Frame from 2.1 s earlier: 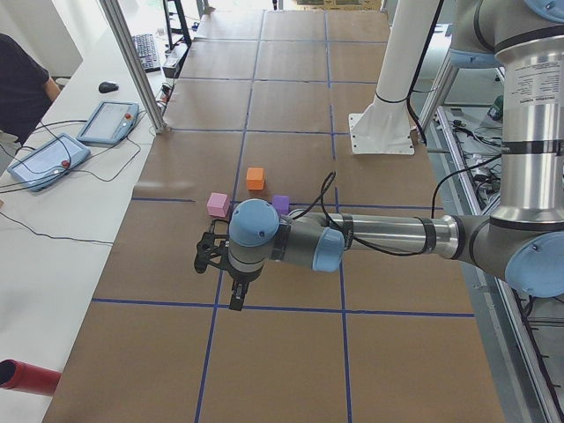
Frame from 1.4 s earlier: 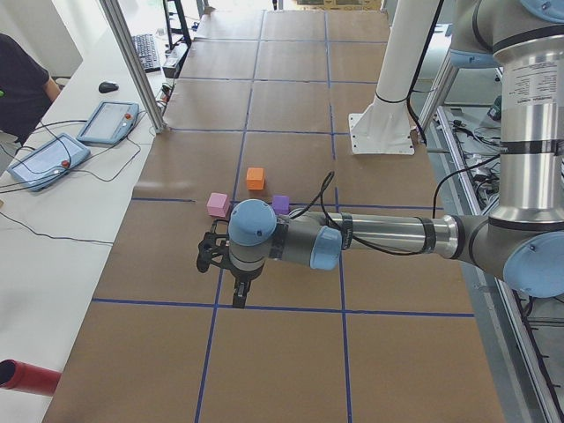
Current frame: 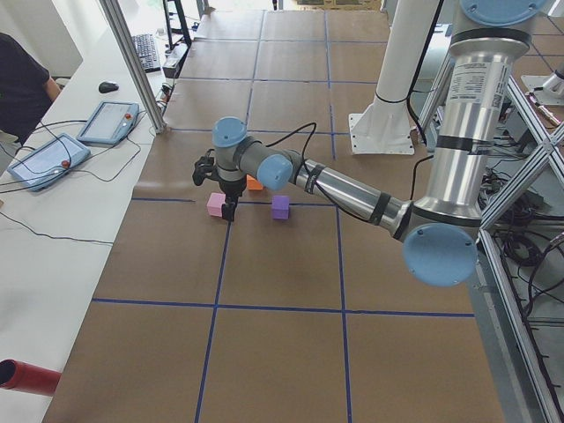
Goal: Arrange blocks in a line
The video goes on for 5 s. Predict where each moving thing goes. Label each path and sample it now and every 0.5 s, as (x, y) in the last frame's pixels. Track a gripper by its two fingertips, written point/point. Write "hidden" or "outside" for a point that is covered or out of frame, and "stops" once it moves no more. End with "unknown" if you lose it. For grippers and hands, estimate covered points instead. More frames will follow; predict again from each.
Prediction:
orange block: (256, 179) (256, 179) (256, 179) (256, 179) (256, 179) (256, 179) (256, 179) (255, 178) (253, 176) (244, 173) (241, 181)
robot's left gripper: (231, 221)/(239, 199) (240, 189)/(245, 169) (247, 184)/(250, 165) (250, 183)/(251, 164) (254, 185)/(253, 168) (256, 184)/(256, 167) (259, 188)/(259, 171) (259, 189)/(259, 172) (257, 186)/(258, 174) (241, 175)/(242, 163) (248, 196)/(251, 184)

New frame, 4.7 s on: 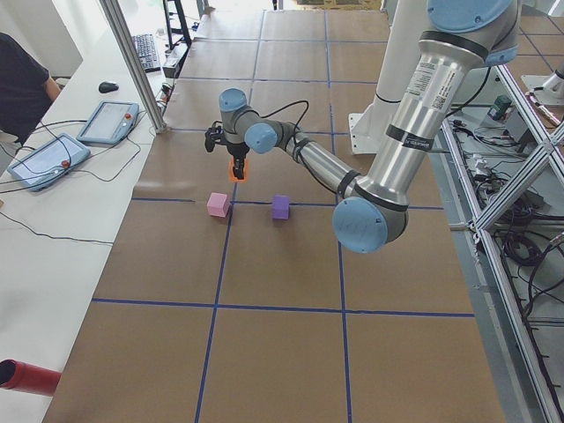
orange block: (239, 171) (243, 190) (242, 201) (243, 203) (244, 205) (246, 205) stops
robot's left gripper: (243, 183)/(245, 171) (249, 202)/(252, 190) (245, 210)/(248, 198) (243, 215)/(246, 203) (246, 214)/(248, 203) (247, 214)/(249, 203) (249, 215)/(252, 203) (251, 216)/(253, 204) (252, 217)/(254, 204) (251, 219)/(254, 200) (250, 215)/(253, 196)

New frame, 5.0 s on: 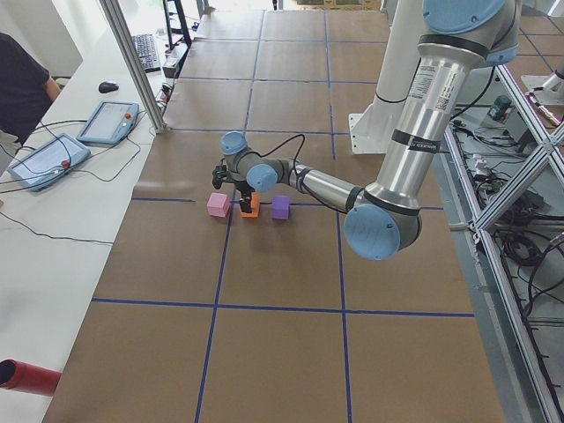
robot's left gripper: (250, 214)/(253, 195) (242, 202)/(245, 182) (229, 197)/(232, 176) (210, 237)/(220, 213) (212, 287)/(226, 258) (229, 315)/(241, 281) (244, 321)/(250, 286) (245, 321)/(246, 285) (244, 321)/(246, 285) (243, 319)/(245, 284) (241, 316)/(245, 282)

